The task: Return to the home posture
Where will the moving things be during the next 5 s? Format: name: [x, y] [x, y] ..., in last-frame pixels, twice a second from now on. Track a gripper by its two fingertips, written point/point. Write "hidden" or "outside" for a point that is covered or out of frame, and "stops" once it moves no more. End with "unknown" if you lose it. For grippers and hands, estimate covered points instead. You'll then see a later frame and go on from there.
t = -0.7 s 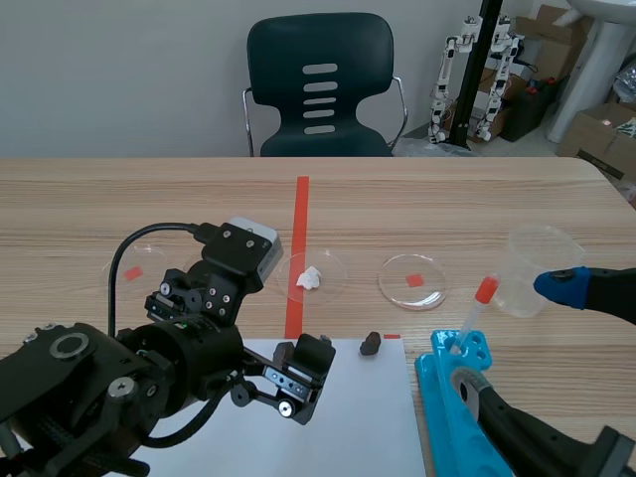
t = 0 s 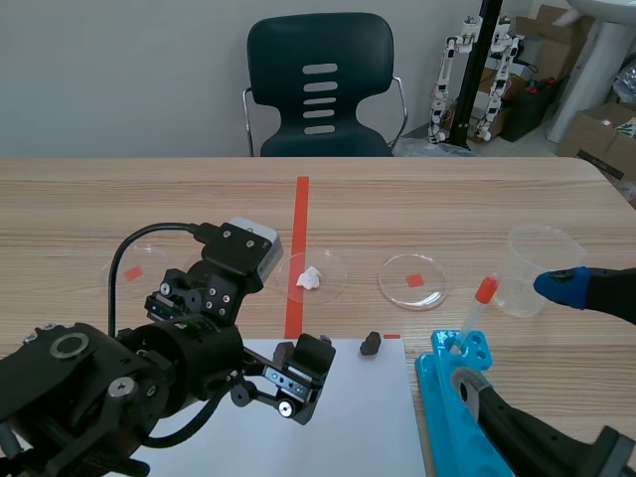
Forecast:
robot's left gripper: [242, 308]/[318, 344] [252, 295]/[327, 336] [152, 307]/[230, 367] [85, 368]/[168, 448] [77, 366]/[161, 447] stops

